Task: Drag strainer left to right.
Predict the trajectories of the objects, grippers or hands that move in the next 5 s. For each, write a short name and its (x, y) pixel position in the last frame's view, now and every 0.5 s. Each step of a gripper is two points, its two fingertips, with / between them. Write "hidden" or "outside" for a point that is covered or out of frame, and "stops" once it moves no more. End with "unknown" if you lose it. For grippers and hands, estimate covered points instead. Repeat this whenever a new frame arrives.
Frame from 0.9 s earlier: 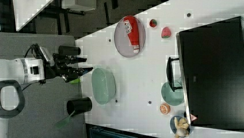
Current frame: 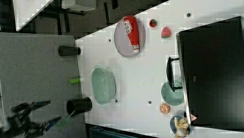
green oval strainer: (103, 86) (103, 86) (103, 86) (104, 86) (105, 86) (106, 86) (108, 86) (114, 86) (121, 85) (127, 84) (134, 82)
black robot gripper: (50, 102)/(61, 118) (78, 93)/(82, 106) (87, 88)/(91, 100) (93, 84)/(97, 97) (100, 81)/(103, 95) (107, 78)/(109, 94) (110, 78)/(112, 94) (117, 77)/(119, 94) (125, 75)/(126, 92) (132, 72)/(133, 90) (139, 70)/(140, 88)

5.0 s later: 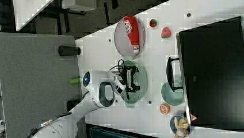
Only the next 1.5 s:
green oval strainer: (133, 82) (141, 81) (146, 80) (147, 81)
black robot gripper: (138, 70)/(140, 88) (148, 69)/(149, 88) (154, 69)/(155, 88) (157, 70)/(158, 88)

